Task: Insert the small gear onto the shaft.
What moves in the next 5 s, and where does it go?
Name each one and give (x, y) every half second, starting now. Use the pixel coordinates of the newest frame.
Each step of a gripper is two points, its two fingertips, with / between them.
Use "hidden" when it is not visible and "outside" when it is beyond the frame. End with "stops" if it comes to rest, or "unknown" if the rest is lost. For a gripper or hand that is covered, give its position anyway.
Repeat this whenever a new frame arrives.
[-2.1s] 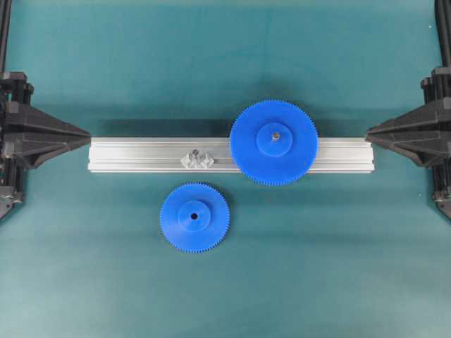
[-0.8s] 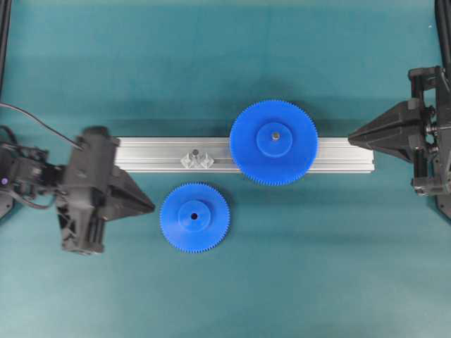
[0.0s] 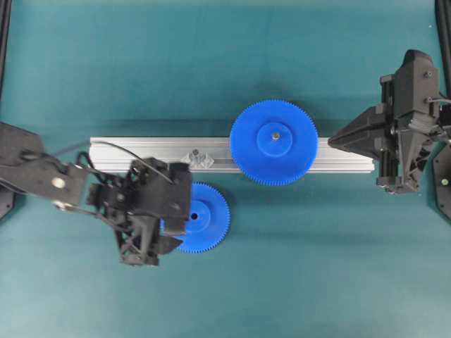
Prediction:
robot's left gripper: (192, 203)/(186, 248) (201, 204)/(196, 249) (206, 199)/(202, 244) (210, 188)/(207, 232) (206, 191)/(204, 235) (208, 192)/(206, 236) (209, 196)/(206, 240) (207, 196)/(205, 240) (206, 196)/(203, 240) (203, 196)/(200, 239) (196, 200)/(193, 235)

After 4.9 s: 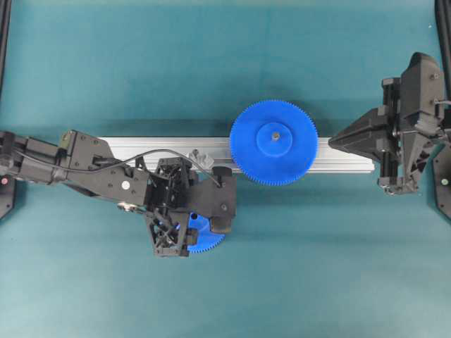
small blue gear: (195, 218) (189, 215) (187, 206) (183, 179) (187, 160) (193, 152) (198, 153) stops
robot's left gripper: (196, 200)/(194, 235) (197, 198)/(194, 233) (202, 191)/(199, 229) (193, 159)/(190, 198) (200, 141)/(197, 181) (204, 135)/(201, 172) (214, 133)/(209, 170) (212, 131)/(208, 169) (210, 131)/(208, 168) (208, 131)/(206, 168) (200, 133)/(198, 170)
robot's right gripper: (335, 141)/(335, 136) (335, 141)/(335, 136) (339, 141)/(340, 135) (342, 140)/(342, 135) stops

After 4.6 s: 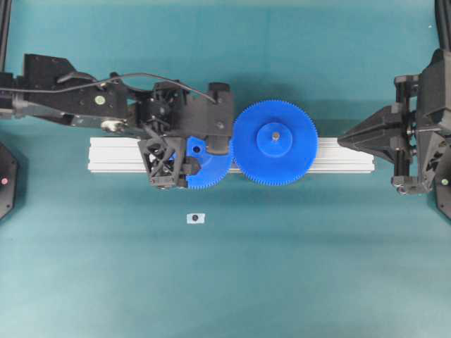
robot's left gripper: (205, 132)/(203, 169) (198, 133)/(196, 171) (193, 133)/(191, 172) (198, 128)/(196, 172) (210, 124)/(208, 169) (209, 122)/(206, 168) (208, 131)/(205, 174) (202, 122)/(199, 167) (203, 128)/(201, 171) (196, 140)/(195, 183) (212, 151)/(209, 194)

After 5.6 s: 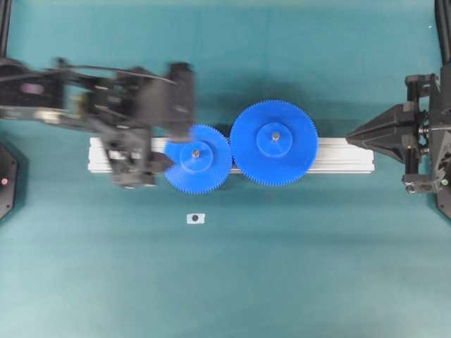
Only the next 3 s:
robot's left gripper: (183, 119)/(184, 167) (131, 105)/(132, 157) (112, 103)/(114, 156) (113, 105)/(114, 157) (112, 114)/(112, 165) (115, 117)/(114, 169) (112, 125)/(109, 177)
robot's right gripper: (353, 137)/(353, 131) (354, 136)/(354, 131) (355, 136)/(355, 130) (355, 136)/(355, 131) (361, 136)/(361, 131) (367, 136)/(367, 131) (370, 129)/(370, 124)

